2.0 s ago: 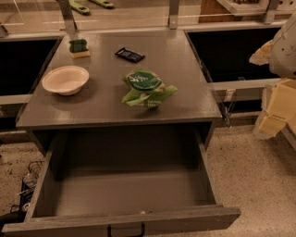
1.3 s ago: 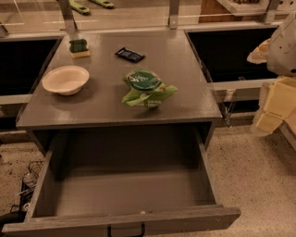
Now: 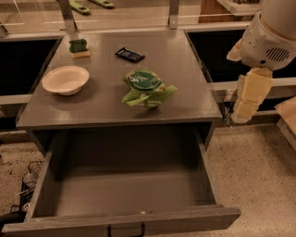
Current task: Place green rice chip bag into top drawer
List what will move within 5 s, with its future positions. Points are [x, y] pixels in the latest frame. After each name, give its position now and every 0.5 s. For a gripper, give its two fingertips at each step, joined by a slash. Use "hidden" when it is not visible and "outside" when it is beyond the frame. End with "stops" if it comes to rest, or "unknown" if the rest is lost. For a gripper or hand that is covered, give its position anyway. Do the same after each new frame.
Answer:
robot gripper: [228, 57]/[238, 121] [211, 42]/[225, 104] [195, 38]/[211, 97] [183, 38]/[199, 94] [175, 37]/[191, 92] [166, 36]/[183, 90] [152, 36]/[169, 86] [142, 39]/[159, 88] [142, 45]/[159, 94] [145, 49]/[159, 96] [147, 53]/[160, 99]

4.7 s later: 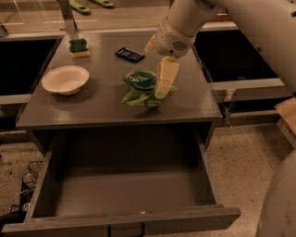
green rice chip bag: [148, 89] [148, 89] [148, 89] [147, 88] [144, 87] [142, 86] [141, 85] [141, 84] [141, 79] [142, 73] [142, 76]
robot gripper: [146, 50]/[160, 97] [147, 55]/[160, 100] [148, 58]/[160, 102] [149, 63]/[160, 101] [150, 71]/[157, 96] [150, 76]/[154, 90] [150, 75]/[154, 88] [150, 74]/[154, 86] [149, 65]/[153, 78] [149, 57]/[153, 71] [151, 58]/[154, 74]

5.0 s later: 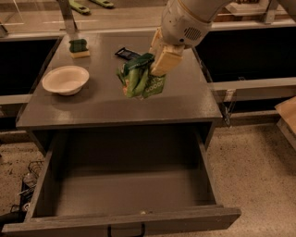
green rice chip bag: [142, 76] [138, 90] [137, 107] [138, 127] [142, 137] [144, 141] [143, 141] [139, 154] [138, 165] [139, 166] [141, 166]
robot gripper: [151, 58]/[154, 74] [148, 71]/[152, 87] [146, 88]/[152, 103] [146, 107]/[152, 122] [149, 118]/[157, 133] [153, 123]/[162, 138] [152, 123]/[160, 138] [147, 133]/[154, 149] [146, 143]/[153, 160] [147, 145]/[153, 161] [149, 147]/[154, 162]

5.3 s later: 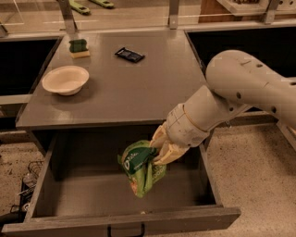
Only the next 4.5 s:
green rice chip bag: [142, 167] [143, 172] [143, 177] [142, 181] [141, 184] [139, 186] stops
robot gripper: [150, 149]/[155, 163] [151, 154]/[156, 169] [153, 159]/[156, 175] [151, 164]/[155, 178] [150, 168]/[154, 182] [149, 172]/[152, 185] [148, 173]/[151, 186] [148, 173]/[151, 186] [147, 172]/[152, 190] [145, 170]/[152, 195]

